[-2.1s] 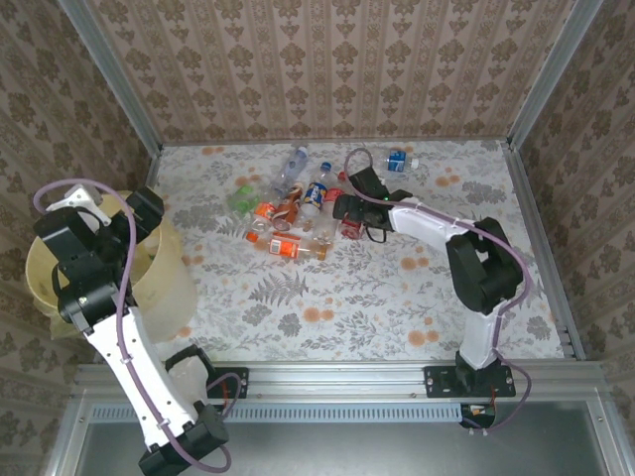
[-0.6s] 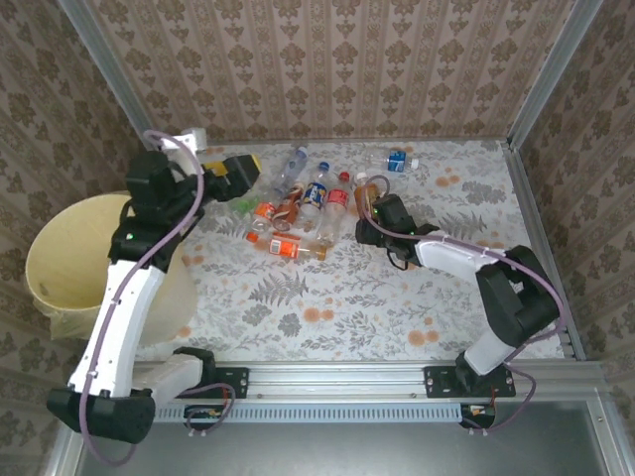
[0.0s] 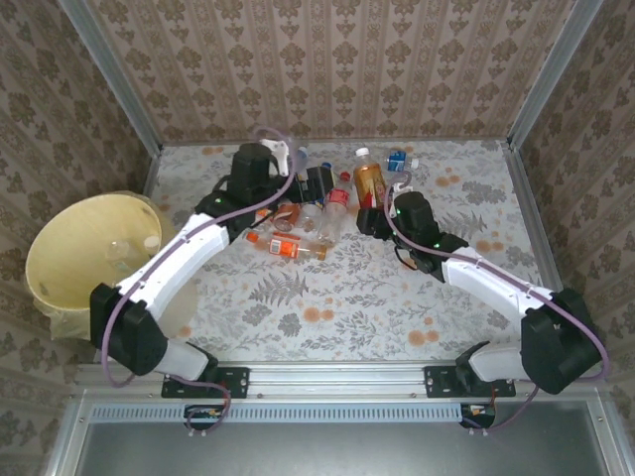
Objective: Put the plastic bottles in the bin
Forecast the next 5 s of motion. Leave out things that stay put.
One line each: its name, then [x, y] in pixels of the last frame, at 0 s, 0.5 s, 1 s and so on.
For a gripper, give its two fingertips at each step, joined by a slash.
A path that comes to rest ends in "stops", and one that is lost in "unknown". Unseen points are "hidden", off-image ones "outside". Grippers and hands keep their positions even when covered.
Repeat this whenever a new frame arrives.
amber tea bottle with red label: [370, 186] [356, 179] [344, 178] [329, 178] [254, 174] [135, 177] [73, 210] [96, 236] hidden hidden hidden
robot's left gripper: [302, 179]/[331, 177] [332, 184]/[356, 182] [339, 185]/[361, 181] [328, 180]/[345, 177] [248, 167]/[273, 164] [137, 176]/[171, 167] [65, 217]/[96, 198] [58, 238]/[80, 214] [66, 246]/[87, 207] [73, 234]/[93, 194] [158, 185]/[190, 161]
robot's right gripper: [362, 214]/[384, 215] [346, 210]/[365, 209] [337, 210]/[353, 207] [330, 215]/[353, 209] [344, 211]/[372, 207] [358, 206]/[390, 205] [365, 206]/[397, 206] [366, 207]/[398, 208] [366, 208]/[398, 208] [367, 208]/[399, 209] [368, 214]/[399, 218]

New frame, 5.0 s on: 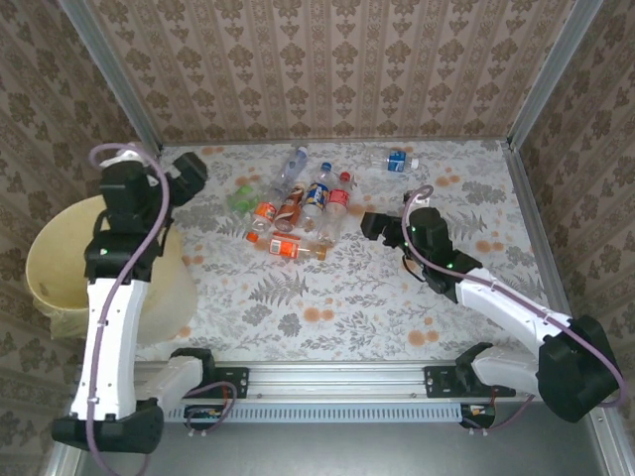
slim bottle with orange barcode label: [292, 248] [292, 248] [292, 248] [289, 249] [283, 250] [278, 252] [249, 244] [183, 221] [118, 198] [120, 223] hidden
robot's left gripper: [160, 185]/[192, 161] [260, 219]/[288, 196] [272, 253]/[294, 226] [279, 258]/[296, 235] [282, 262]/[296, 242] [281, 259]/[295, 244] [261, 232]/[278, 221] [209, 189]/[233, 181] [119, 178]/[150, 170] [99, 227]/[125, 211] [116, 230]/[145, 208]
robot's right gripper: [368, 215]/[399, 219] [378, 226]/[407, 233] [382, 227]/[411, 235] [386, 228]/[415, 237] [386, 222]/[415, 231] [385, 222]/[414, 231] [362, 230]/[390, 230] [342, 222]/[369, 219] [337, 218]/[363, 214] stops

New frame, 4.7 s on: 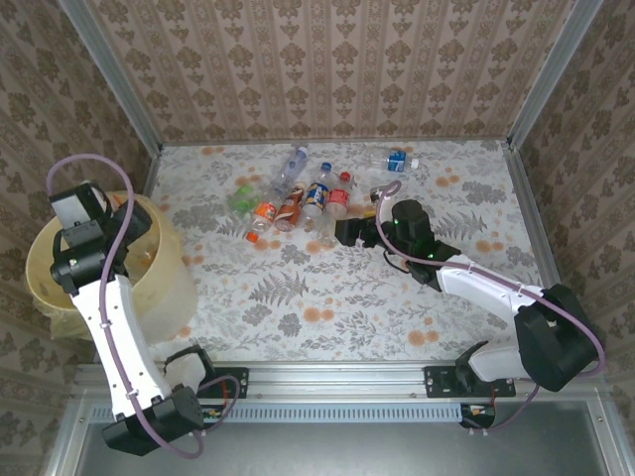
green bottle: [243, 199] [243, 199] [243, 199] [243, 199] [243, 199] [243, 199] [241, 199] [240, 199] [243, 184] [238, 159] [210, 151]
Pepsi bottle with blue cap: [316, 196] [316, 196] [316, 196] [316, 196] [316, 196] [316, 196] [322, 197] [328, 198] stops
Coca-Cola bottle with red cap: [335, 208] [335, 208] [335, 208] [335, 208] [335, 208] [336, 208] [345, 209] [354, 209] [362, 210] stops
robot's left gripper: [110, 231]/[135, 213] [113, 229]/[145, 205] [130, 208]/[167, 186] [215, 170]/[255, 169] [234, 177]/[267, 186] [228, 188]/[255, 197] [234, 193]/[255, 202] [238, 200]/[254, 206] [240, 171]/[257, 176] [235, 152]/[256, 156] [192, 157]/[218, 159]
robot's right gripper: [337, 221]/[364, 215] [337, 222]/[364, 216] [337, 223]/[364, 217] [349, 221]/[379, 215] [372, 227]/[404, 224] [380, 231]/[412, 228] [379, 231]/[412, 228] [379, 232]/[411, 230] [376, 232]/[408, 231] [373, 231]/[405, 236] [361, 232]/[392, 239]

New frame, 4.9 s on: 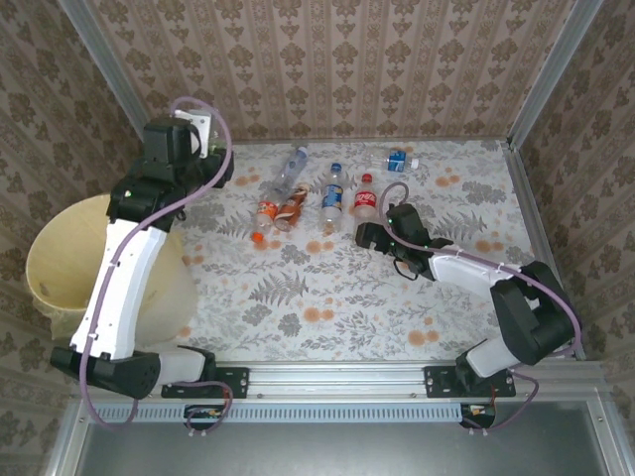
green bottle: [210, 151] hidden hidden [113, 266] [128, 264] hidden hidden [127, 265] stops
robot's left gripper: [200, 153]/[225, 156] [86, 198]/[115, 192] [38, 262]/[66, 247] [37, 275]/[70, 253] [37, 253]/[83, 224] [133, 180]/[183, 170] [227, 181]/[264, 181] [250, 204]/[276, 203] [250, 205]/[275, 201] [248, 214]/[271, 211] [248, 218]/[267, 216]
robot's right gripper: [363, 233]/[393, 239] [357, 222]/[387, 229] [355, 214]/[385, 221] [355, 215]/[386, 221] [355, 215]/[386, 221] [357, 217]/[388, 223] [368, 222]/[399, 226] stops

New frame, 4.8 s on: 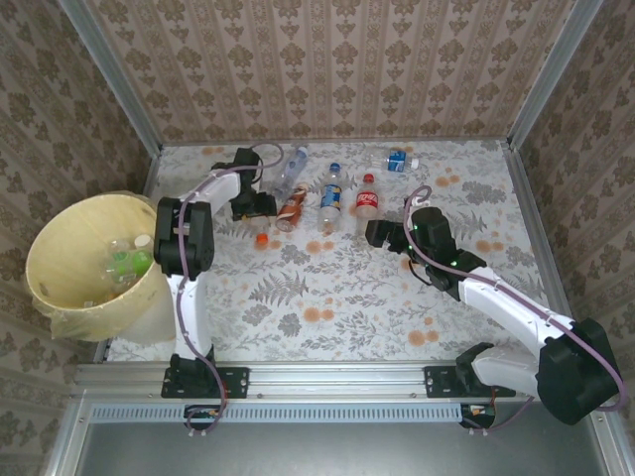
clear bottle with orange cap and label: [260, 212] [249, 197] [239, 182] [193, 202] [138, 228] [107, 248] [119, 265] [126, 275] stops
robot's left gripper: [248, 218]/[269, 216] [248, 215]/[265, 214] [231, 177]/[251, 176] [179, 169]/[204, 167] [86, 208]/[112, 197] [83, 247]/[106, 230] [92, 251]/[122, 226] [120, 223]/[160, 200] [202, 188]/[242, 185] [249, 197]/[285, 199] [270, 211]/[301, 214]
robot's right gripper: [372, 224]/[403, 227] [368, 224]/[398, 226] [342, 235]/[369, 225] [325, 252]/[348, 231] [321, 246]/[344, 225] [321, 245]/[345, 224] [320, 244]/[344, 223] [322, 240]/[348, 220] [334, 226]/[364, 217] [367, 221]/[395, 226] [373, 223]/[400, 229]

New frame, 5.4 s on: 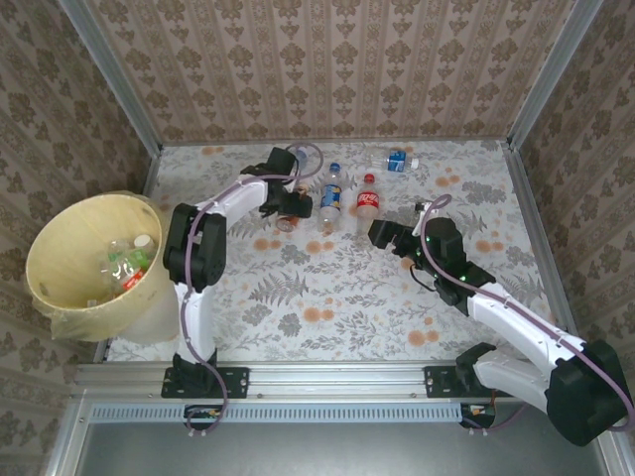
brown coffee bottle: [291, 208] [300, 209] [296, 208] [292, 206] [278, 176] [235, 155] [161, 156] [85, 196] [45, 246] hidden [87, 277]
robot's left gripper: [277, 209]/[304, 212] [287, 211]/[311, 216] [287, 215]/[306, 219] [285, 214]/[301, 217] [283, 188]/[300, 187] [239, 168]/[260, 166] [163, 172]/[188, 168] [83, 204]/[107, 194] [44, 272]/[65, 253] [45, 289]/[71, 259] [75, 248]/[110, 219]
robot's right gripper: [373, 223]/[401, 229] [374, 224]/[401, 230] [375, 226]/[402, 233] [374, 227]/[401, 233] [359, 230]/[384, 231] [345, 235]/[371, 232] [343, 231]/[369, 227] [335, 221]/[362, 214] [324, 217]/[351, 207] [323, 219]/[350, 209] [328, 211]/[357, 202]

